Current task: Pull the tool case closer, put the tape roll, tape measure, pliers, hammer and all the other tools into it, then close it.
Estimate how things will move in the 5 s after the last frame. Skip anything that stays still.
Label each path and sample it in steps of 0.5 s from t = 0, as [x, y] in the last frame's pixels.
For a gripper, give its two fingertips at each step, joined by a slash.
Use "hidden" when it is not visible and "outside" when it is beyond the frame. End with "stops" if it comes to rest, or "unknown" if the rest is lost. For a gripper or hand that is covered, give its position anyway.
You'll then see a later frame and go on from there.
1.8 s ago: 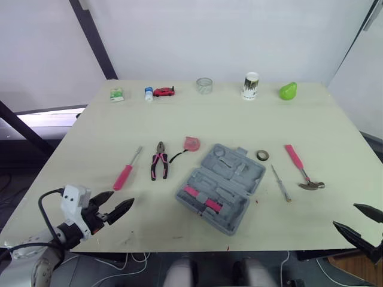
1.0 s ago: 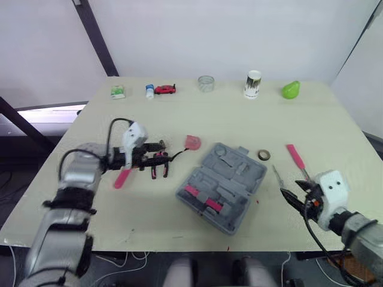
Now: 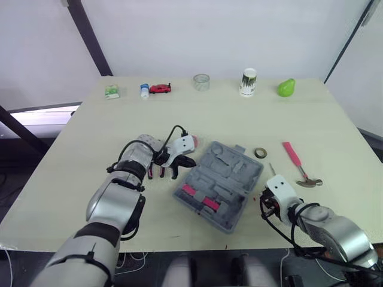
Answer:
gray plastic tool case: [220, 188] [219, 190] [221, 193] [222, 196] [224, 198] [224, 200] [226, 202] [225, 204] [224, 208] [223, 213] [224, 217]
left gripper: [196, 165]/[174, 179] [197, 170]/[172, 184] [196, 180]/[171, 198] [195, 189]/[170, 211] [194, 194]/[169, 219] [195, 195]/[170, 220] [196, 197]/[171, 222] [196, 198]/[170, 224] [195, 202]/[168, 229] [193, 207]/[166, 235] [193, 211]/[166, 240]
right gripper: [263, 193]/[264, 218] [251, 191]/[256, 214] [250, 192]/[259, 212] [250, 192]/[262, 210] [250, 192]/[264, 209] [251, 195]/[266, 214] [252, 197]/[268, 216] [253, 199]/[268, 218] [252, 203]/[268, 223] [252, 209]/[269, 229] [253, 212]/[270, 232]

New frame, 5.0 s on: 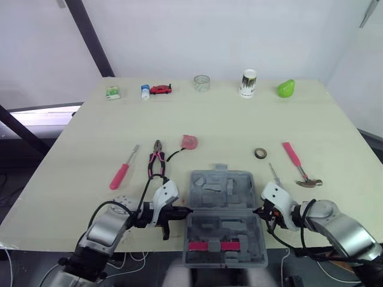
black tape roll: [260, 153] [260, 153] [259, 153] [257, 153] [257, 153] [257, 153] [257, 153] [257, 153] [256, 152] [217, 155] [199, 173]
left gripper: [193, 211]/[166, 240] [194, 213]/[167, 242] [156, 200]/[150, 219] [117, 188]/[134, 196] [147, 171]/[161, 184] [171, 158]/[183, 175] [173, 158]/[185, 177] [176, 158]/[187, 179] [178, 160]/[189, 182] [159, 167]/[171, 184] [148, 173]/[159, 190]
right gripper: [253, 212]/[270, 232] [258, 210]/[272, 230] [302, 203]/[299, 221] [347, 196]/[326, 212] [321, 170]/[304, 187] [295, 149]/[282, 166] [270, 148]/[264, 161] [254, 148]/[252, 158] [253, 147]/[254, 157] [214, 151]/[213, 163] [197, 169]/[199, 179]

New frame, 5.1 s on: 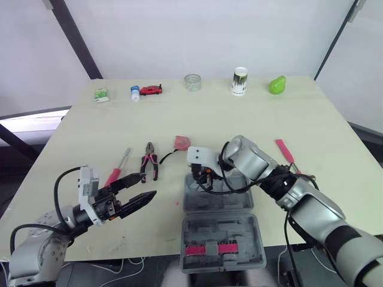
left gripper: [146, 174]/[157, 191] [146, 173]/[156, 193] [146, 173]/[156, 192] [147, 171]/[158, 190] [149, 170]/[159, 188] [150, 170]/[160, 188] [152, 171]/[162, 190] [153, 170]/[164, 187] [132, 185]/[148, 196] [113, 196]/[131, 204] [132, 166]/[150, 175]
right gripper: [195, 173]/[197, 182] [194, 175]/[196, 185] [193, 175]/[194, 193] [192, 174]/[192, 192] [191, 172]/[189, 186] [191, 171]/[187, 183] [192, 174]/[188, 186] [194, 160]/[189, 172] [260, 179]/[248, 192] [328, 206]/[308, 220] [310, 184]/[293, 203]

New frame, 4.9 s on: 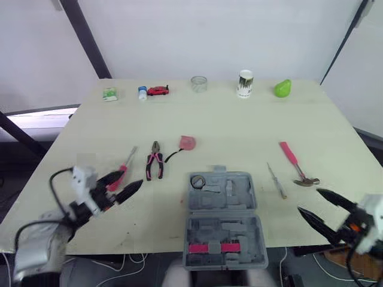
pink tape measure: [189, 142] [189, 142] [189, 142] [189, 142] [177, 162] [167, 191] [160, 213] stops
left gripper: [124, 170]/[143, 180] [163, 148]/[180, 155] [181, 149]/[191, 156] [184, 151]/[186, 153] [170, 172]/[172, 174] [161, 205]/[163, 208] [154, 229]/[156, 231] [127, 226]/[142, 243] [148, 187]/[148, 214] [161, 191]/[159, 218] [171, 195]/[167, 222]
right gripper: [316, 189]/[297, 207] [288, 163]/[273, 186] [289, 160]/[272, 184] [290, 163]/[273, 186] [286, 168]/[271, 194] [274, 187]/[266, 219] [271, 194]/[266, 230] [271, 191]/[267, 227] [269, 187]/[266, 223] [274, 188]/[272, 227] [276, 188]/[276, 229]

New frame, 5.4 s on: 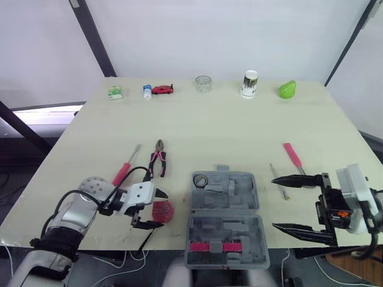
pink tape measure: [162, 212] [163, 211] [193, 182] [209, 176] [211, 176] [270, 207] [289, 217] [283, 216] [285, 216] stops
left gripper: [168, 198]/[165, 225] [166, 199]/[164, 223] [196, 171]/[195, 195] [211, 164]/[212, 190] [218, 161]/[219, 192] [200, 171]/[203, 198] [194, 183]/[193, 214] [194, 182]/[193, 214] [183, 179]/[182, 211] [180, 184]/[178, 216] [180, 187]/[177, 220]
right gripper: [271, 181]/[272, 224] [270, 178]/[269, 219] [247, 165]/[233, 182] [211, 173]/[208, 173] [214, 173]/[212, 173] [274, 205]/[272, 205] [291, 213]/[289, 214] [285, 209]/[282, 214] [296, 198]/[293, 223] [289, 200]/[290, 230] [284, 204]/[288, 233]

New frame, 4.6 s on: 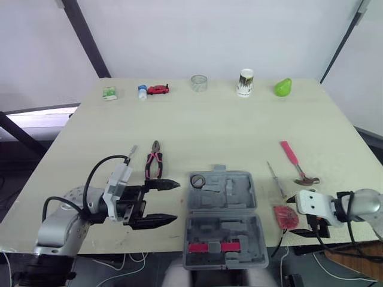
pink tape measure: [286, 217] [287, 218] [275, 194] [260, 180] [244, 180] [241, 181] stops
left gripper: [180, 185]/[178, 217] [180, 188]/[177, 221] [178, 186]/[176, 219] [174, 184]/[174, 215] [169, 182]/[172, 211] [168, 180]/[172, 209] [168, 178]/[173, 207] [170, 176]/[174, 205] [172, 175]/[176, 203] [173, 173]/[178, 200] [169, 172]/[178, 193]
right gripper: [286, 202]/[289, 231] [284, 205]/[288, 233] [273, 182]/[276, 207] [257, 169]/[259, 191] [241, 170]/[243, 191] [238, 171]/[241, 191] [239, 167]/[242, 187] [239, 164]/[238, 178] [242, 167]/[238, 178] [246, 174]/[241, 183] [249, 176]/[244, 183]

